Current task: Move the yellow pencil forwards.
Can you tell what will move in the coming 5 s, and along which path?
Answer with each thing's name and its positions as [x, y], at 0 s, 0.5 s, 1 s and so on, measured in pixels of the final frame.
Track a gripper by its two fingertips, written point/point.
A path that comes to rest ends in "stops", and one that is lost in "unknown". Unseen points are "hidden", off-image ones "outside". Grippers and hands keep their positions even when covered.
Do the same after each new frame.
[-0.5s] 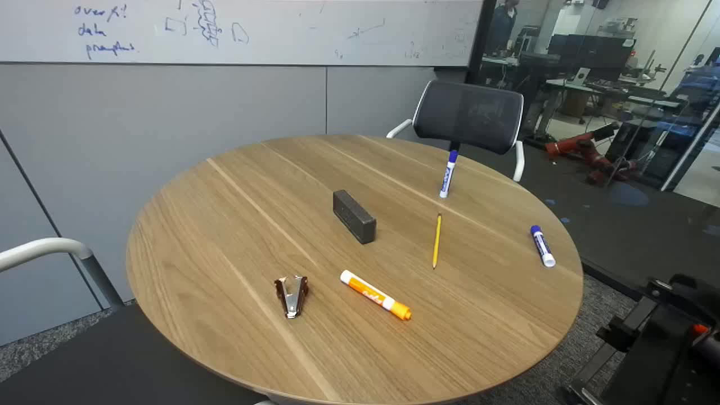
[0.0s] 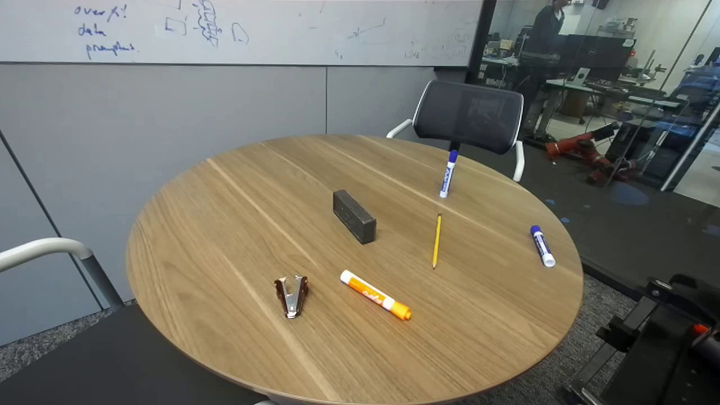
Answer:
yellow pencil: [436, 241] [436, 241] [436, 241] [436, 241] [436, 241] [436, 241] [436, 241] [437, 241] [438, 242] [464, 227] [487, 258]
gripper: outside outside [694, 92]/[656, 93] [559, 134]/[508, 133] [488, 181]/[442, 179] [477, 210]/[432, 209] [469, 225]/[426, 224] [454, 234]/[425, 233] [440, 231]/[435, 231] [452, 213]/[448, 213] [498, 243]/[494, 244]

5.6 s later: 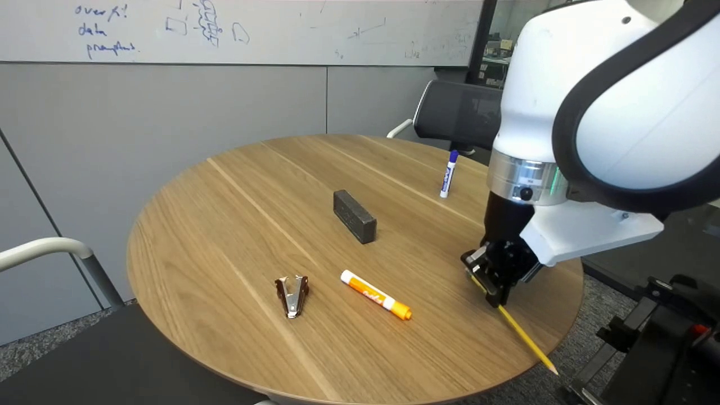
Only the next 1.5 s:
yellow pencil: [513, 324] [489, 291] [480, 299] [481, 298]
gripper: [499, 302]/[494, 303] [479, 268]/[475, 268] [464, 275]/[460, 276] [495, 274]/[467, 281]

